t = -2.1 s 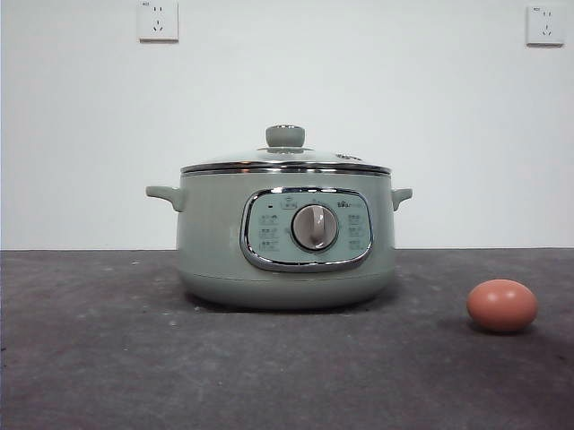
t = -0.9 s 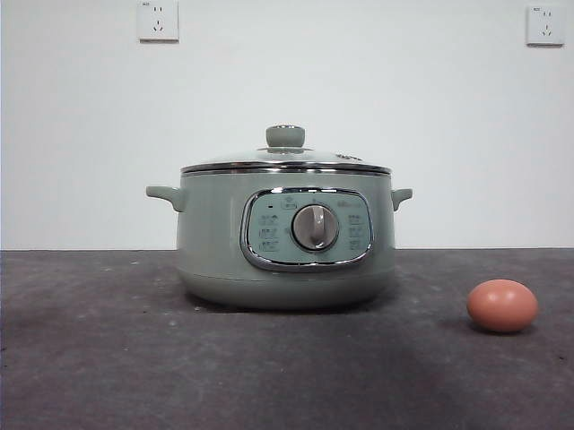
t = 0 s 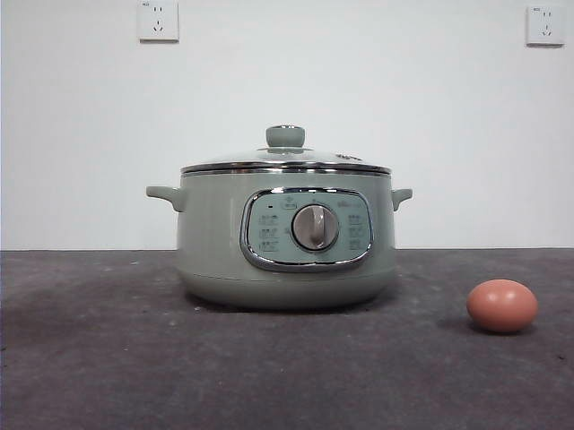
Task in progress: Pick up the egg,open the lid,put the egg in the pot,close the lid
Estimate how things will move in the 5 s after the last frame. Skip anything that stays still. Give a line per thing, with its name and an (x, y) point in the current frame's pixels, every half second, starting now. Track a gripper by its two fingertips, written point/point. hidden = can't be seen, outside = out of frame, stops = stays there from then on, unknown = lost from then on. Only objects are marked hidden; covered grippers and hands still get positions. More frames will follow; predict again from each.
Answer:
glass pot lid: (286, 152) (286, 152) (286, 152) (286, 152) (286, 152) (286, 152) (286, 152) (286, 151) (283, 144) (224, 19) hidden
left gripper: outside outside outside outside outside (248, 117)/(301, 94) (263, 149)/(311, 136) (270, 145)/(303, 137) (267, 134)/(298, 125) outside outside
right gripper: outside outside outside outside outside outside outside outside outside (544, 42)/(572, 94) (457, 161)/(558, 197)

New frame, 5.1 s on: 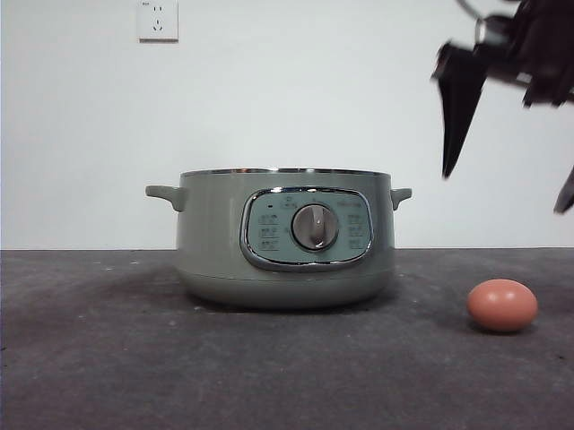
brown egg: (502, 305) (502, 305) (502, 305) (501, 306) (505, 310) (510, 312) (503, 305) (468, 143) (338, 101) hidden hidden
right gripper: (445, 178)/(556, 212) (431, 267)/(558, 287) (439, 292)/(550, 308) (451, 311)/(548, 324) (474, 317)/(537, 319) (475, 324)/(552, 328) (469, 317)/(535, 321) (437, 148)/(496, 149) (315, 101)/(353, 117) (283, 190)/(322, 196) (279, 208)/(320, 212)

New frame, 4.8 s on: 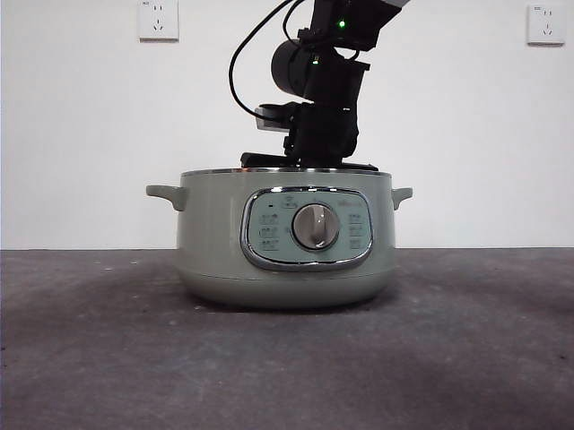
glass pot lid: hidden hidden hidden (203, 5) (225, 70) (275, 136) (280, 148) (283, 150) (283, 151) stops
left gripper: outside outside outside outside (213, 46)/(249, 40) (262, 121)/(295, 113) (266, 138)/(298, 131) (270, 143)/(301, 137) (270, 143)/(302, 137) (271, 144)/(303, 138) (273, 147)/(305, 140)
right gripper: (282, 224)/(320, 228) (274, 183)/(320, 185) outside outside outside outside outside outside outside outside outside

